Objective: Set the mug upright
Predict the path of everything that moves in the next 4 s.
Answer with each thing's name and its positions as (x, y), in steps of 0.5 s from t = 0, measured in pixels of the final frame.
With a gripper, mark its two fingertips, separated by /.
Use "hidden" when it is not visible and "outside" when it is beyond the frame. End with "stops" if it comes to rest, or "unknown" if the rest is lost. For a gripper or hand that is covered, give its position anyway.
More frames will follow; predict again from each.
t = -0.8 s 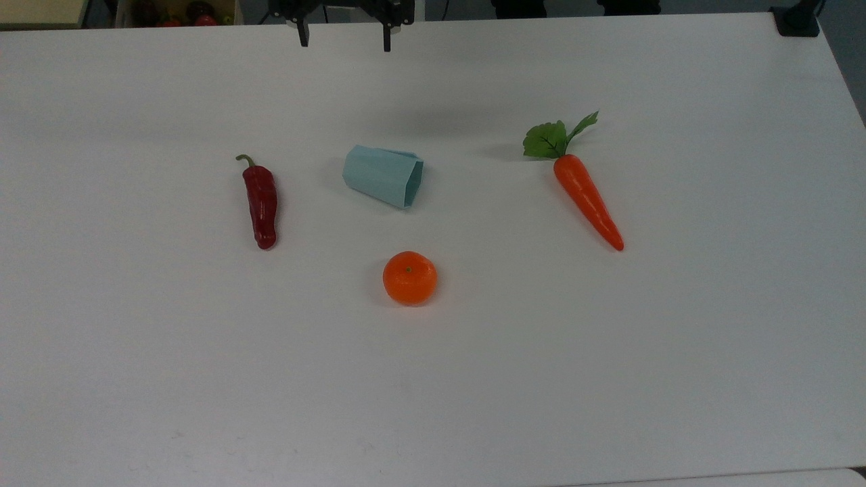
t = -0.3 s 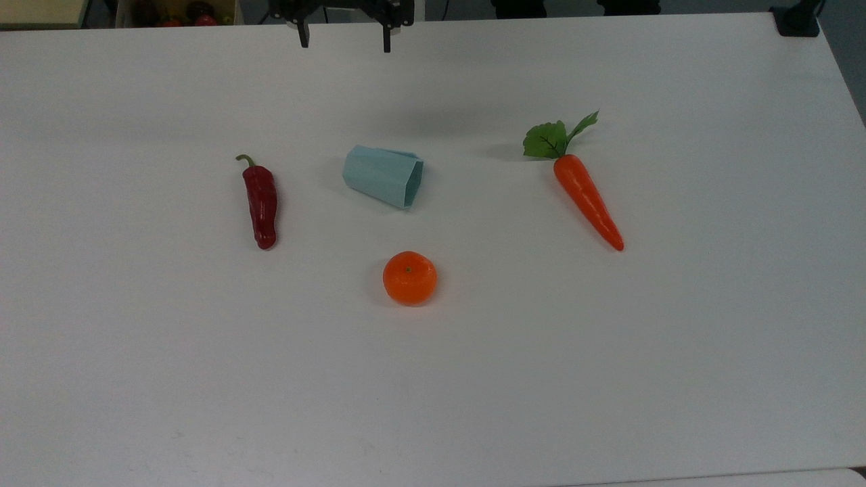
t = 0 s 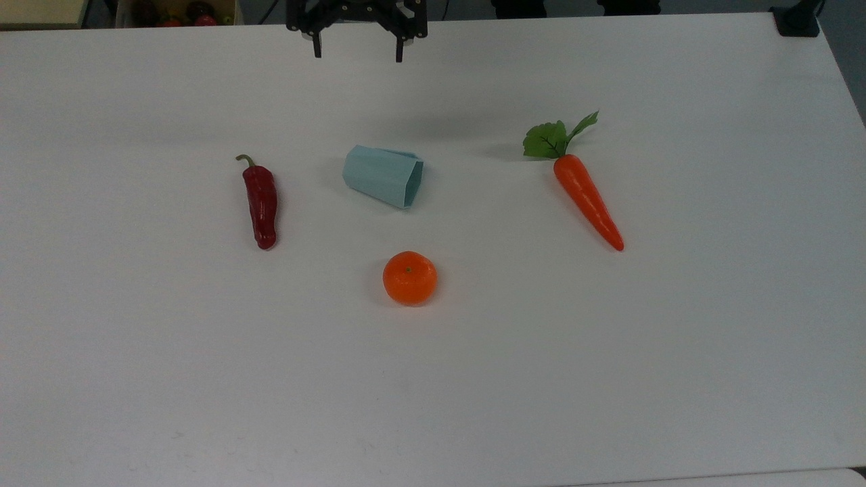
light blue hexagonal mug: (383, 176) (383, 176) (379, 173) (376, 166) (373, 154) (400, 162) (414, 176) (421, 183) (421, 183)
gripper: (322, 51)/(395, 56) (381, 113)/(440, 125) (380, 162)/(426, 188) (370, 147)/(387, 158) (357, 138)/(362, 139) (376, 157)/(381, 158) (396, 193)/(402, 191) (372, 195)/(408, 183) (338, 136)/(404, 131)

